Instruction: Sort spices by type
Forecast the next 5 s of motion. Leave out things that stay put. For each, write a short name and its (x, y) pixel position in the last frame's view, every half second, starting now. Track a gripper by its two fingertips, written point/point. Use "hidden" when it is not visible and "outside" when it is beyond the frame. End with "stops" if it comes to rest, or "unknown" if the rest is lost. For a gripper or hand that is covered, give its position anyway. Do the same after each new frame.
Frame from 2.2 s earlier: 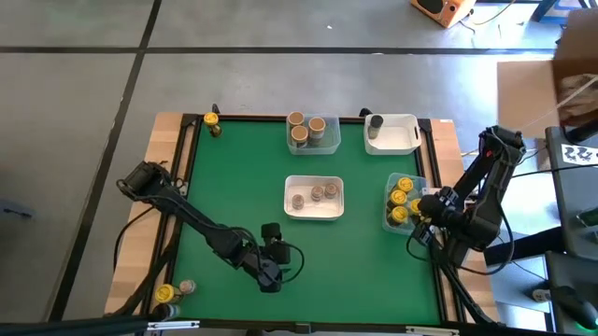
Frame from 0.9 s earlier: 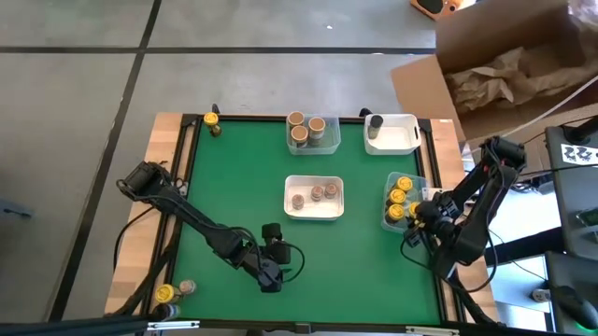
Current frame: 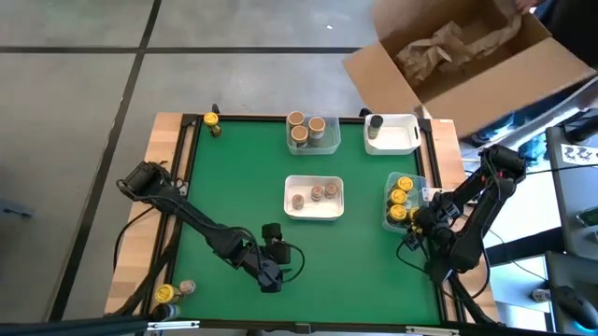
robot's left gripper: (291, 247)/(291, 269) (291, 247)/(292, 268) (292, 236)/(295, 258) (251, 171)/(264, 189) (230, 133)/(248, 146) (205, 119)/(224, 127) (205, 111)/(224, 116) (202, 113)/(219, 117) (203, 118)/(220, 123) (205, 118)/(221, 123) (211, 120)/(222, 125)
robot's right gripper: (408, 219)/(422, 208) (398, 230)/(410, 216) (380, 237)/(388, 219) (360, 230)/(371, 214) (347, 225)/(359, 212) stops

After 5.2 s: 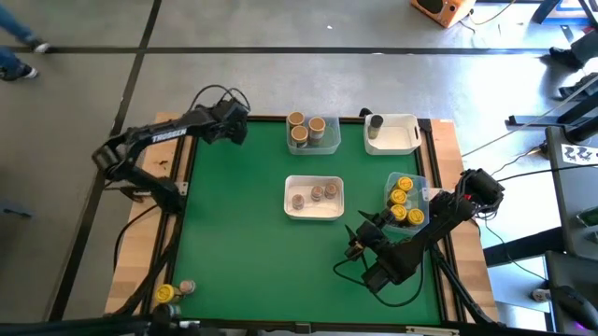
yellow-lidded spice jar: hidden (252, 160) (275, 195) (299, 231) (314, 249) hidden hidden hidden hidden (313, 254) (313, 254)
robot's left gripper: (217, 119)/(227, 125) (248, 146)/(256, 157) (275, 182)/(278, 197) (304, 222)/(302, 239) (318, 242)/(316, 258) (317, 247)/(314, 261) (320, 245)/(317, 262) (318, 247)/(314, 266) (299, 246)/(295, 266) (291, 244)/(290, 263) (298, 241)/(297, 260)
robot's right gripper: (346, 224)/(358, 211) (345, 225)/(358, 212) (345, 225)/(358, 212) (345, 225)/(357, 212) (345, 225)/(357, 212) (345, 225)/(357, 212) (345, 225)/(357, 212) (344, 226)/(356, 213) (340, 233)/(351, 219) (322, 256)/(328, 238) (308, 263)/(311, 244)

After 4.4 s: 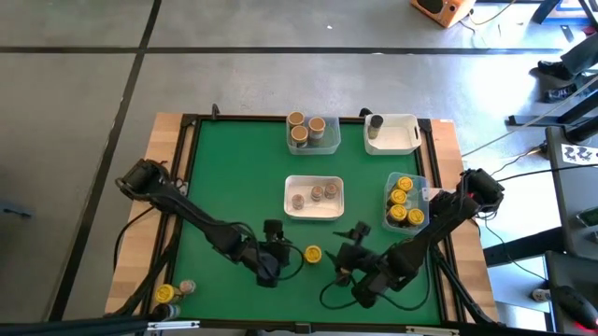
yellow-lidded spice jar: (313, 254) (313, 254) (313, 254) (313, 254) (313, 254) (332, 245) (370, 222) (394, 208) (405, 201) (414, 192) (417, 189)
robot's right gripper: (326, 250)/(334, 232) (311, 258)/(315, 239) (306, 259)/(310, 241) (306, 261)/(310, 243) (307, 260)/(310, 245) (319, 254)/(323, 239) (366, 224)/(374, 209) (388, 210)/(397, 196) (398, 208)/(406, 195) (411, 196)/(418, 186) (417, 186)/(424, 176)

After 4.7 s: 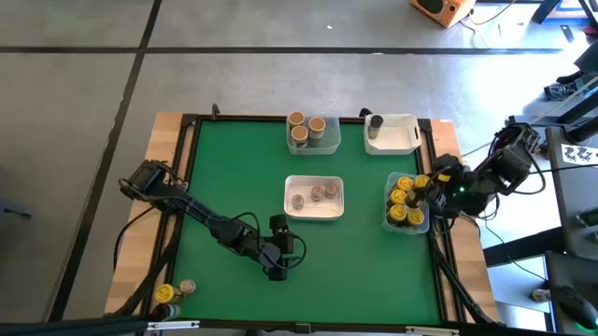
yellow-lidded spice jar: (418, 189) (416, 190) (414, 191) (412, 194) (411, 196) stops
robot's left gripper: (300, 239)/(300, 257) (300, 239)/(300, 257) (300, 238)/(300, 257) (300, 238)/(300, 257) (300, 238)/(300, 257) (300, 238)/(300, 257) (300, 238)/(300, 257) (300, 238)/(300, 257) (300, 238)/(300, 257) (297, 238)/(296, 257) (269, 250)/(267, 270)
robot's right gripper: (414, 189)/(420, 179) (416, 187)/(425, 177) (411, 193)/(420, 183) (407, 196)/(418, 186) (407, 197)/(418, 186) (407, 197)/(418, 186) (407, 198)/(418, 188) (403, 203)/(418, 188) (398, 200)/(414, 184) (359, 212)/(369, 193) (342, 223)/(351, 203)

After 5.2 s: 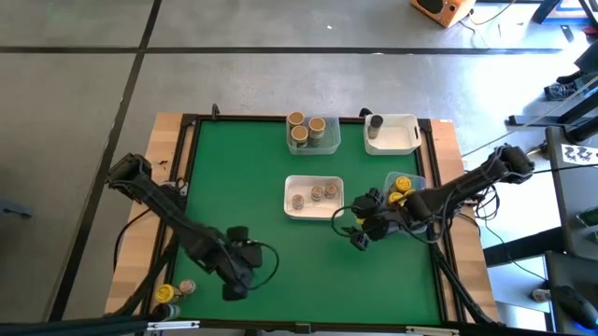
robot's left gripper: (252, 256)/(252, 276) (216, 265)/(222, 282) (187, 279)/(192, 296) (184, 277)/(190, 294) (182, 279)/(187, 295) (183, 280)/(187, 296) (187, 281)/(190, 292) (218, 261)/(221, 273) (265, 226)/(268, 238) (295, 204)/(297, 216) (302, 185)/(306, 197)
robot's right gripper: (342, 228)/(351, 208) (346, 242)/(353, 220) (344, 246)/(351, 224) (344, 247)/(350, 225) (343, 246)/(350, 224) (343, 245)/(350, 223) stops

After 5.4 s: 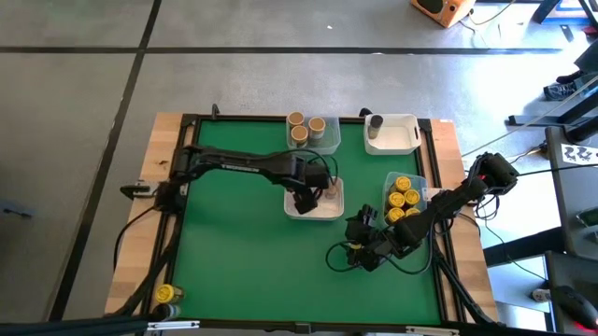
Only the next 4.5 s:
robot's left gripper: (300, 181)/(304, 191) (295, 184)/(298, 195) (294, 187)/(298, 197) (293, 188)/(297, 198) (295, 185)/(300, 200) (271, 198)/(276, 215) (216, 247)/(225, 264) (168, 292)/(184, 304) (163, 294)/(169, 300) (161, 298)/(161, 298)

